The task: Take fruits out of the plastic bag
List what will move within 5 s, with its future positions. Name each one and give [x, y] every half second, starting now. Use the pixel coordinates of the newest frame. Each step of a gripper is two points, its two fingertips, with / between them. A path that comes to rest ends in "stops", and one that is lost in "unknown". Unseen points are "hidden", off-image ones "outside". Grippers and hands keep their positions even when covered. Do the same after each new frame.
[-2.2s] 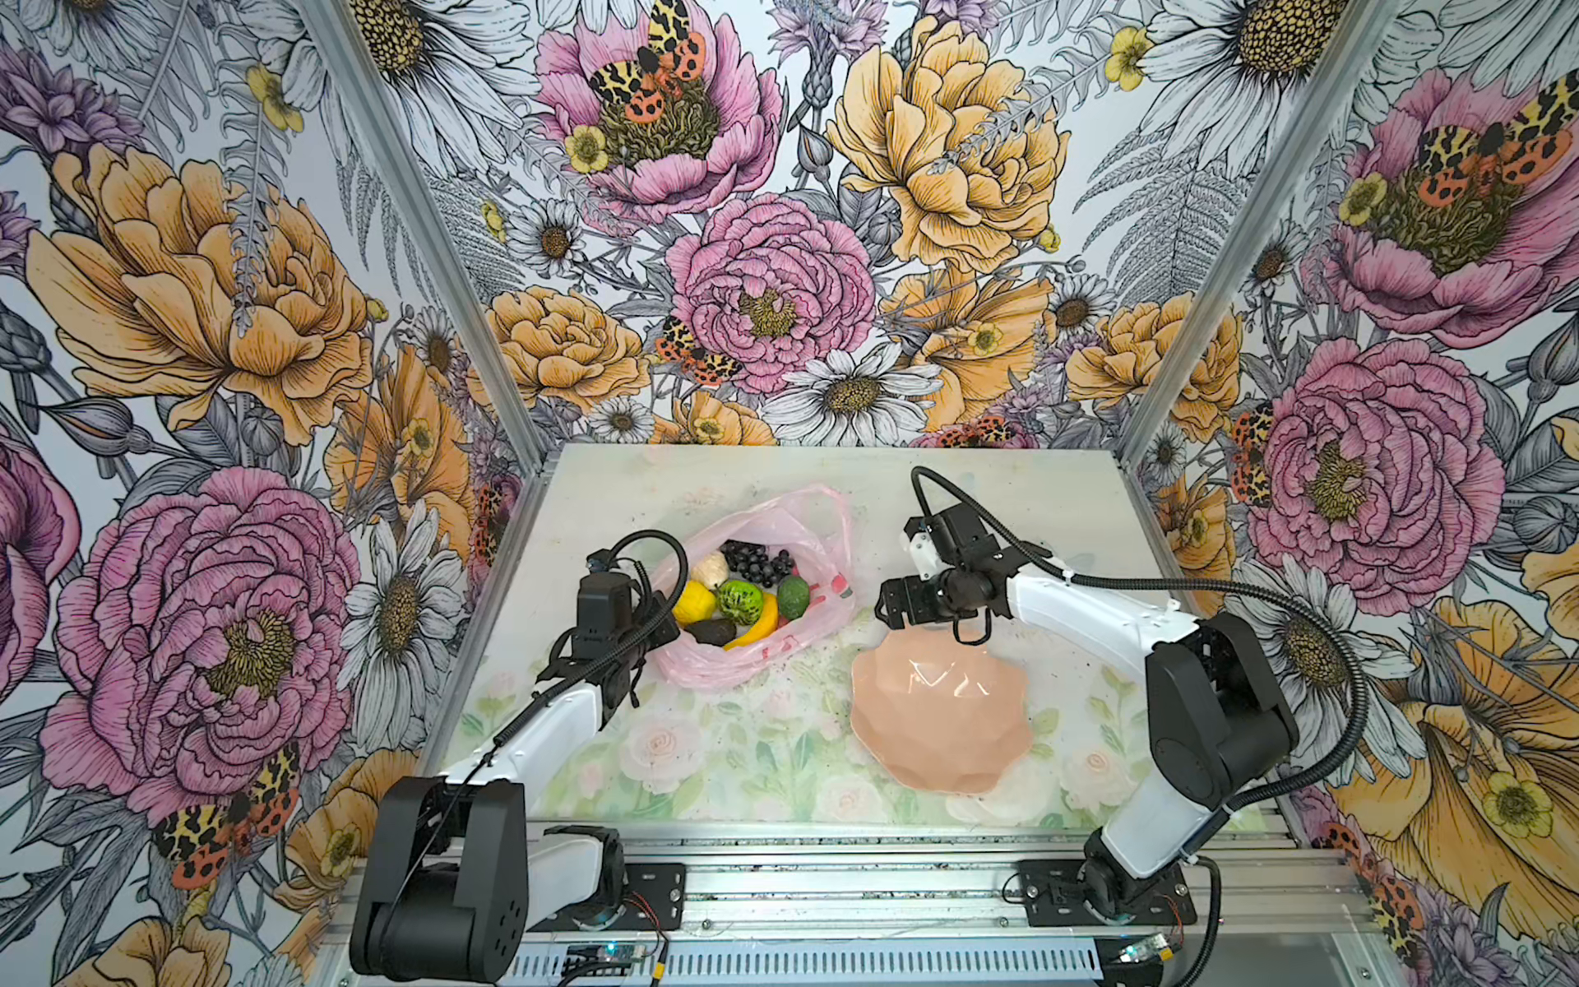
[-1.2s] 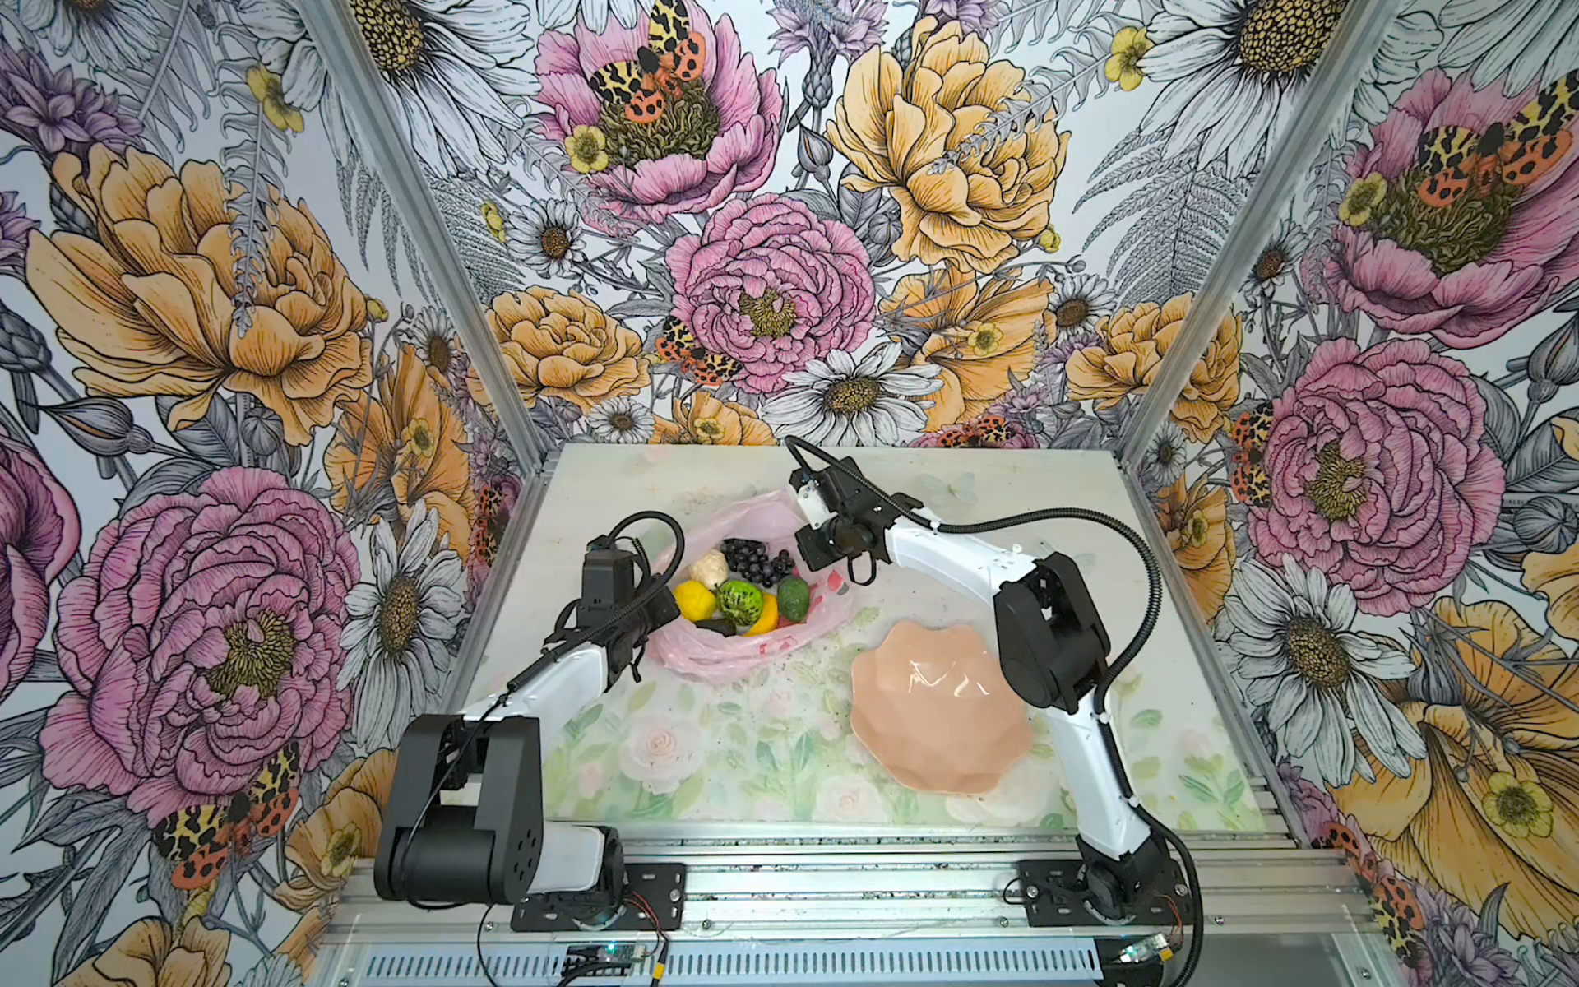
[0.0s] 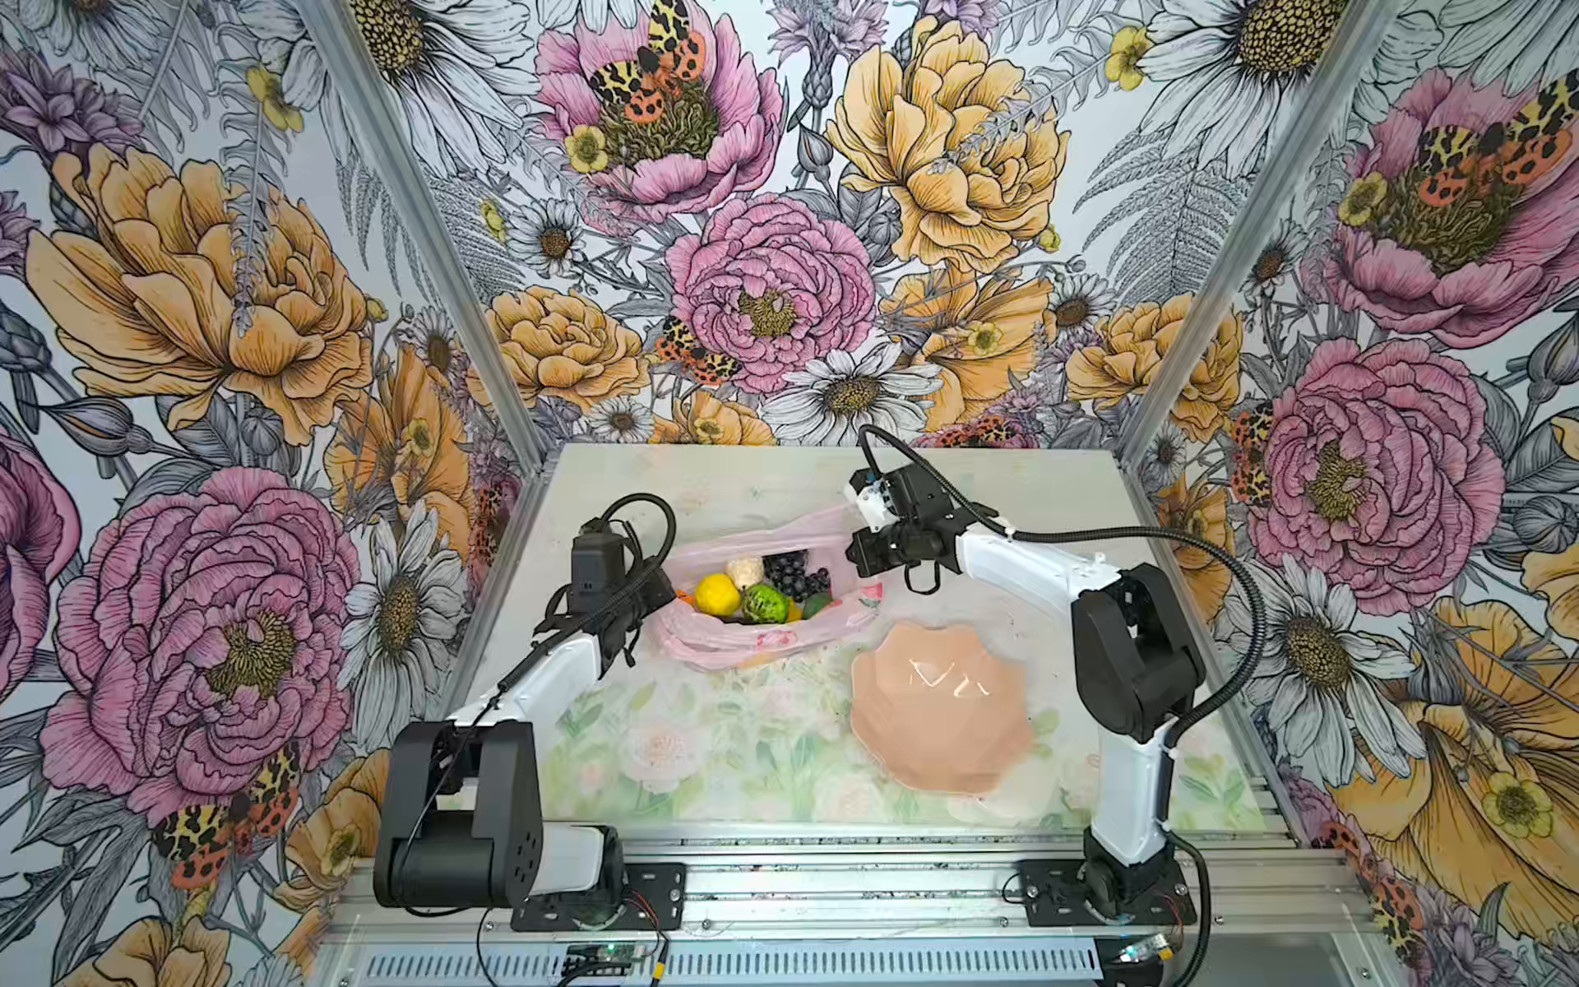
bumpy bright green fruit: [765, 605] [765, 606] [765, 605] [765, 605] [765, 605] [765, 605] [763, 603] [762, 597] hidden [805, 584] [856, 601]
yellow banana: [785, 617] [778, 631] stops
robot's left gripper: [660, 578]/[660, 577] [692, 590]/[693, 590] [690, 608]/[690, 608] [691, 606]/[692, 606] [702, 604]/[702, 604] [704, 605]/[704, 605] [704, 605]/[705, 605] [693, 601]/[694, 601] stops
robot's right gripper: [850, 553]/[851, 553] [840, 550]/[865, 543] [810, 559]/[852, 547] [754, 601]/[798, 598] [749, 593]/[790, 606] [750, 588]/[788, 608] [745, 587]/[779, 605] [753, 581]/[791, 589] [763, 586]/[804, 582] [782, 584]/[825, 572] [847, 606]/[892, 591]

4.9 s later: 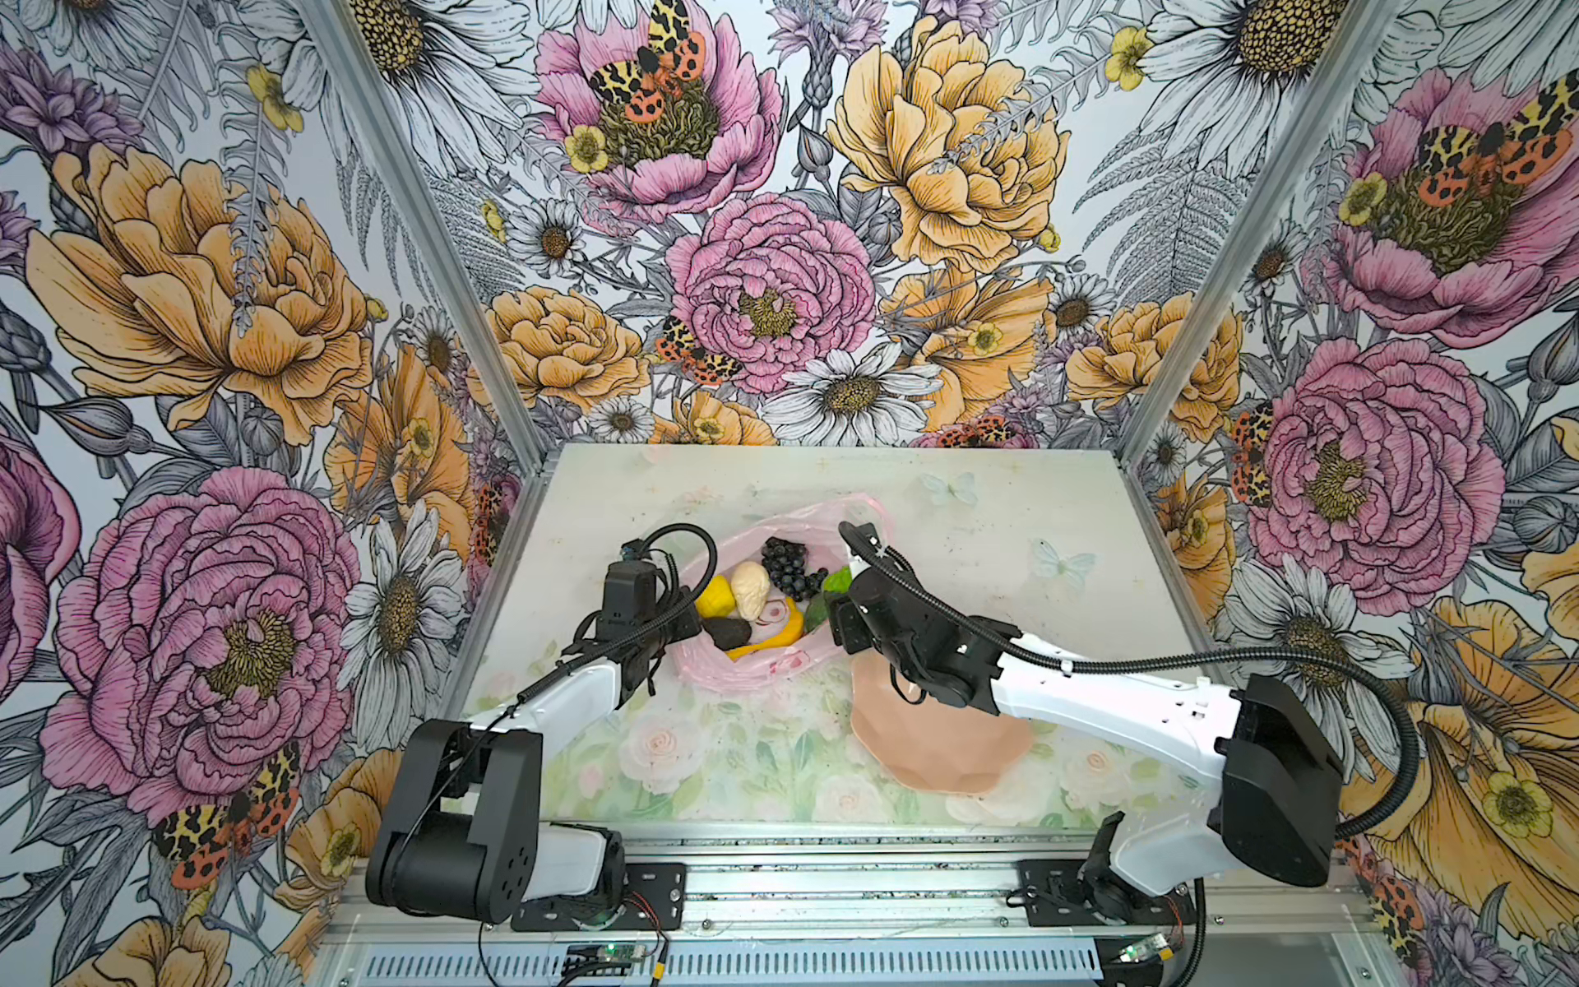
peach scalloped bowl: [940, 708] [940, 708] [940, 706] [943, 691] [951, 666] stops
bumpy bright green fruit: [846, 590] [896, 646] hidden hidden hidden hidden [935, 661] hidden hidden [938, 666] [938, 666]
robot's right gripper: [829, 596]/[873, 581] [883, 653]/[927, 635] [894, 682]/[936, 666] [914, 667]/[958, 658] [937, 637]/[981, 634] [925, 643]/[971, 637] [920, 645]/[975, 637] [917, 626]/[975, 621] [843, 592]/[893, 588] [750, 598]/[790, 593] [721, 621]/[765, 614]

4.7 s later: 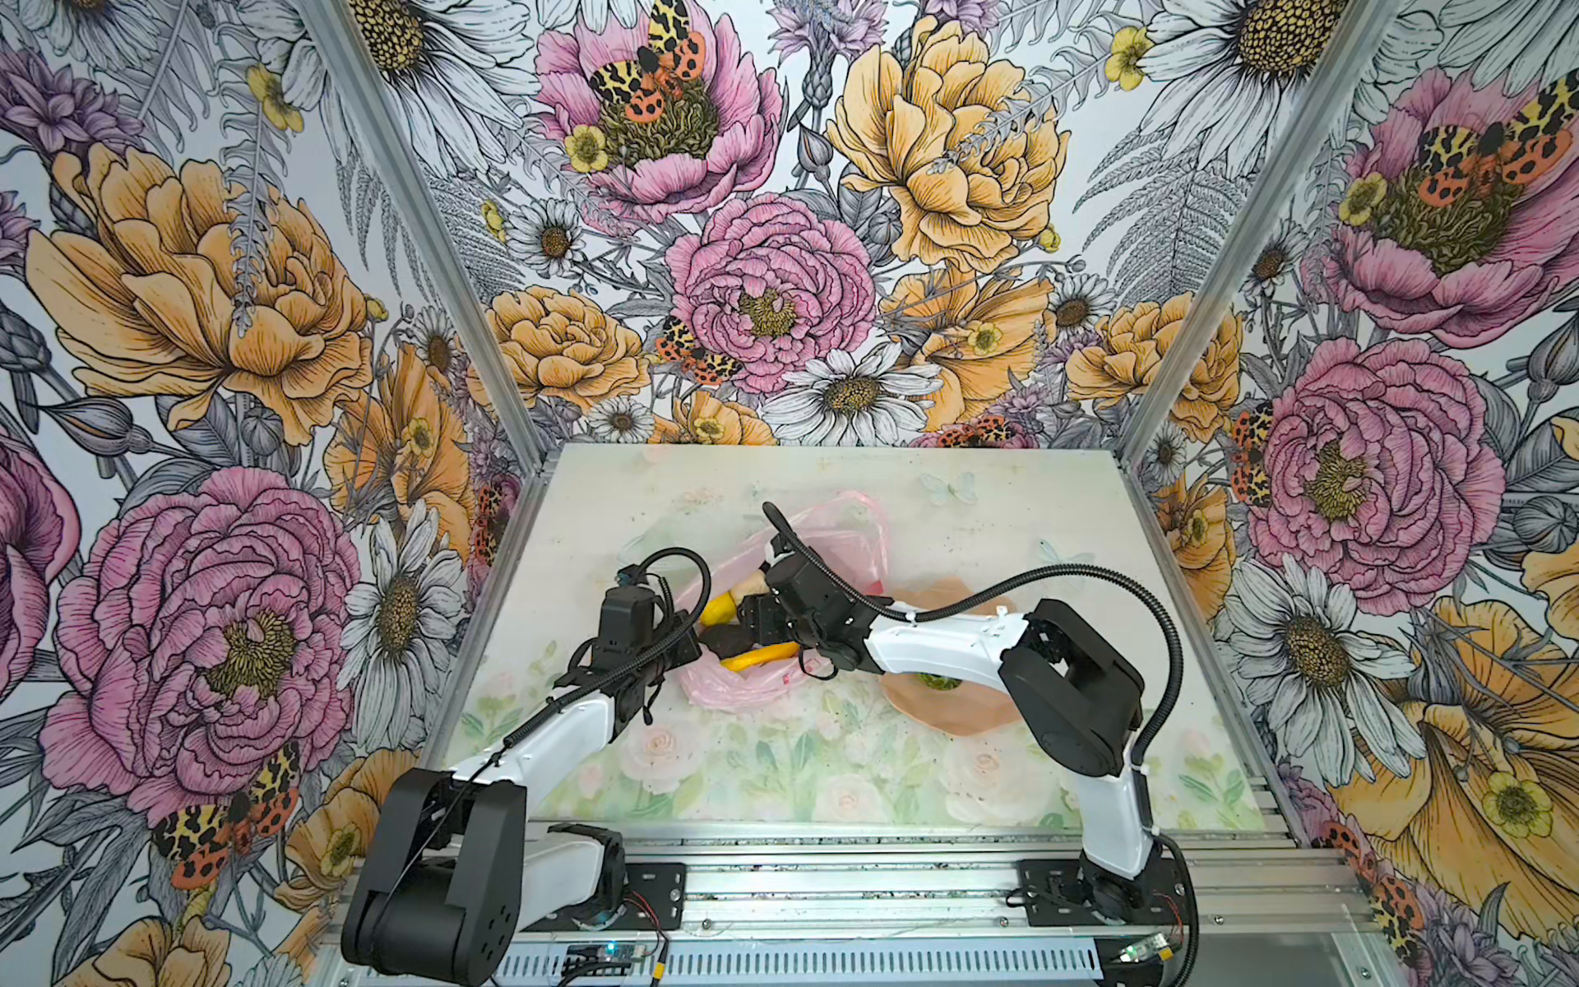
dark brown avocado: [725, 639] [720, 642] [717, 642] [714, 638] [721, 635] [741, 632] [760, 626] [753, 623] [735, 624] [769, 611] [803, 598]
robot's right gripper: [740, 609]/[782, 604] [715, 626]/[760, 617] [695, 645]/[742, 632] [685, 633]/[728, 626] [699, 631]/[734, 626] [721, 616]/[757, 609] [760, 591]/[789, 587] [744, 632]/[786, 630] [721, 622]/[770, 619] [727, 624]/[756, 620] [739, 617]/[768, 611]

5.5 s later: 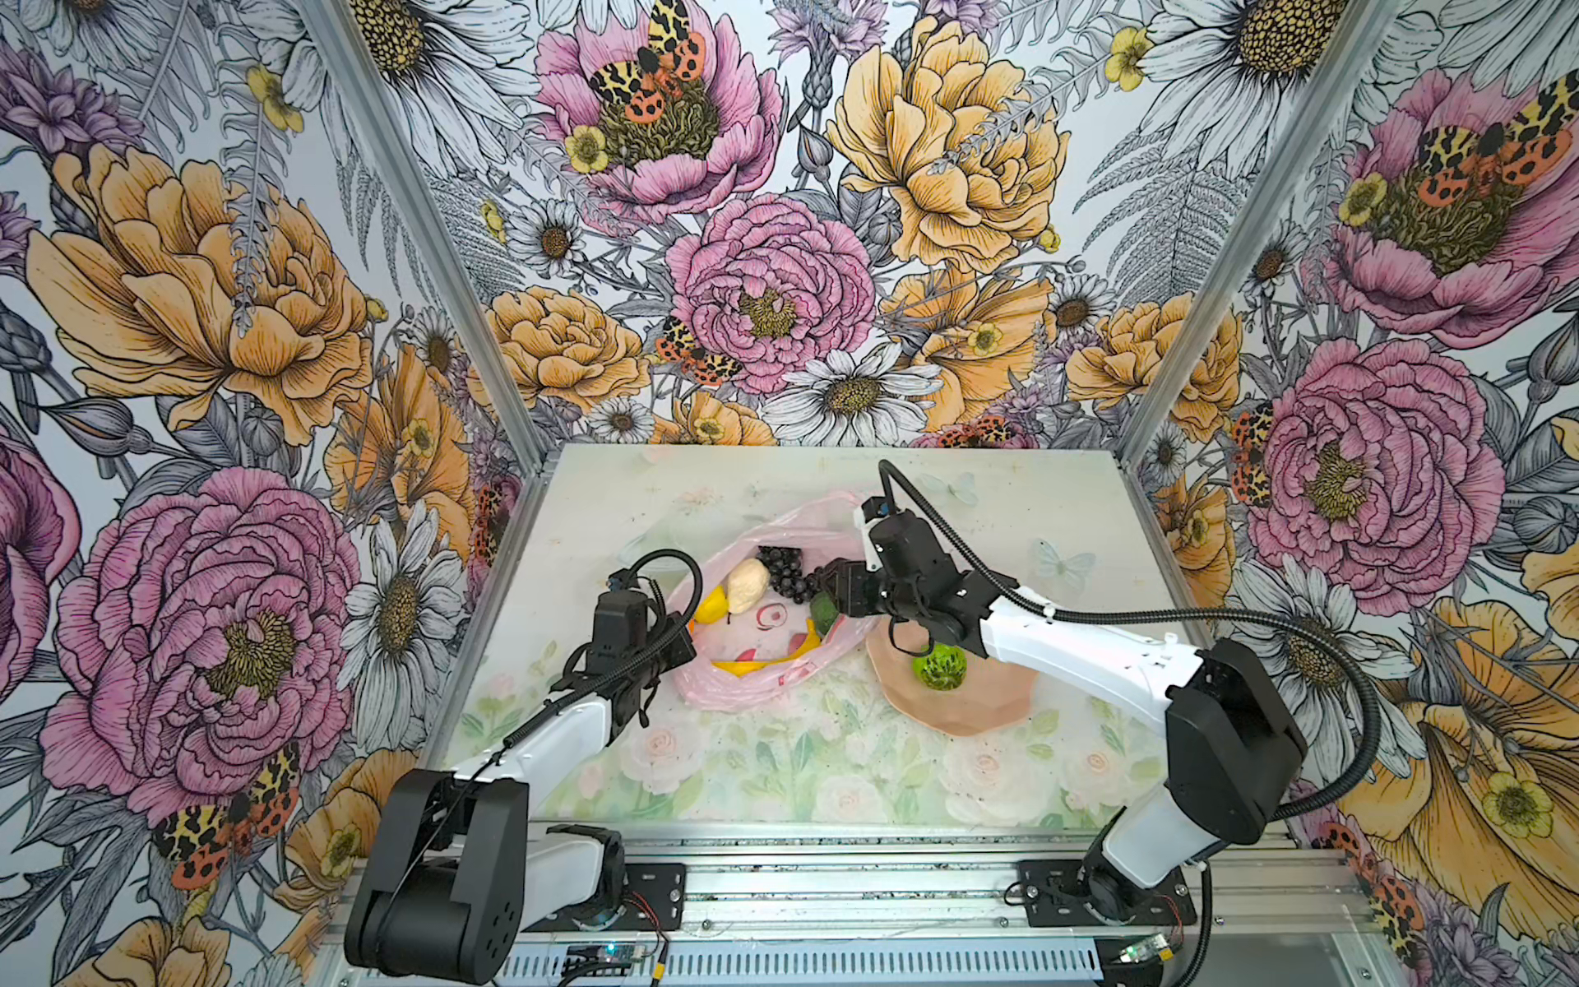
dark brown avocado: [836, 585] [945, 614] [976, 634] [984, 649] [972, 662] [970, 666] [970, 666] [970, 666] [970, 666] hidden hidden
robot's left gripper: [684, 628]/[685, 628] [687, 629]/[688, 629] [690, 630]/[691, 630] [691, 630]/[692, 630] [691, 630]/[692, 630] [716, 631]/[717, 631] stops
robot's right gripper: [825, 581]/[854, 580] [935, 606]/[965, 612] [968, 637]/[998, 646] [971, 640]/[1002, 648] [964, 640]/[1005, 649] [875, 589]/[921, 588] [772, 602]/[817, 595] [741, 595]/[787, 595] [735, 582]/[779, 592] [735, 582]/[769, 590] [735, 582]/[768, 585]

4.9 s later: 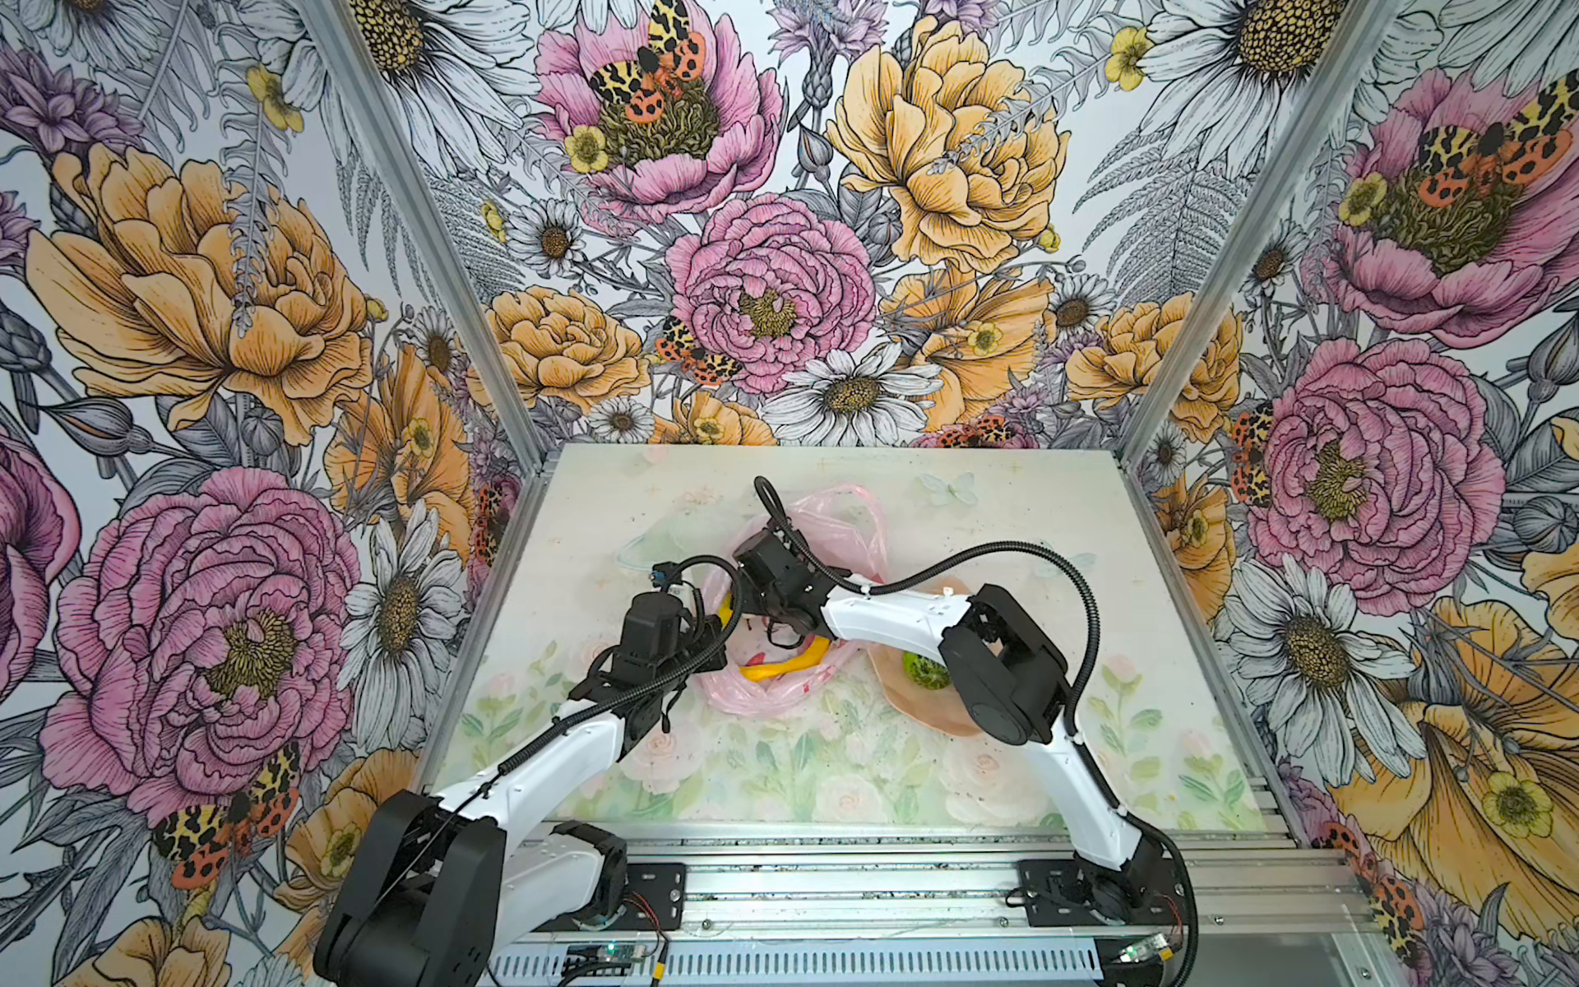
cream pear: hidden [767, 580] hidden hidden hidden [1002, 680] [1001, 689] [986, 681] stops
robot's right gripper: [733, 584]/[765, 589] [757, 581]/[790, 578] [813, 601]/[846, 590] [904, 612]/[939, 603] [970, 641]/[1006, 640] [986, 683]/[1022, 682] [978, 684]/[1014, 681] [966, 678]/[1001, 674] [958, 677]/[1007, 670] [936, 610]/[1004, 597] [837, 580]/[899, 553]

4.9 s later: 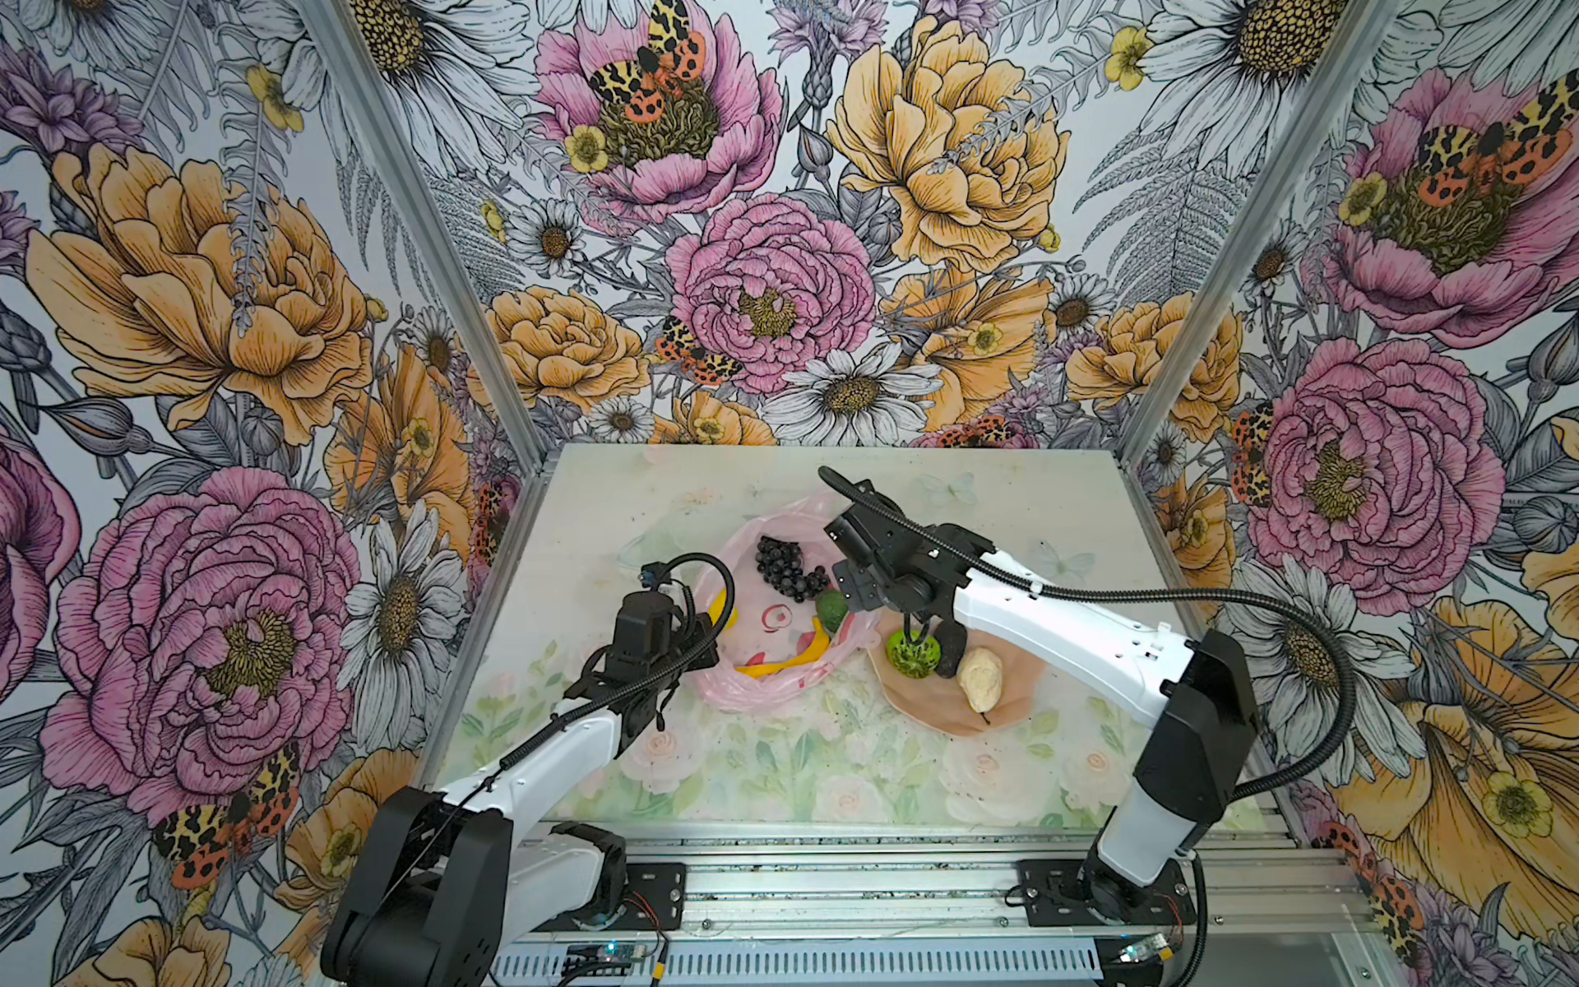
dark green lime: [832, 609] hidden hidden hidden hidden hidden hidden hidden hidden [938, 698] [938, 706]
robot's right gripper: [856, 575]/[920, 549] [783, 601]/[831, 579] [802, 607]/[843, 591] [807, 613]/[841, 600] [798, 611]/[826, 599] [776, 607]/[805, 593] [775, 577]/[806, 563] [861, 581]/[894, 571] [913, 656]/[946, 650] [914, 687]/[948, 681] [913, 697]/[950, 692]

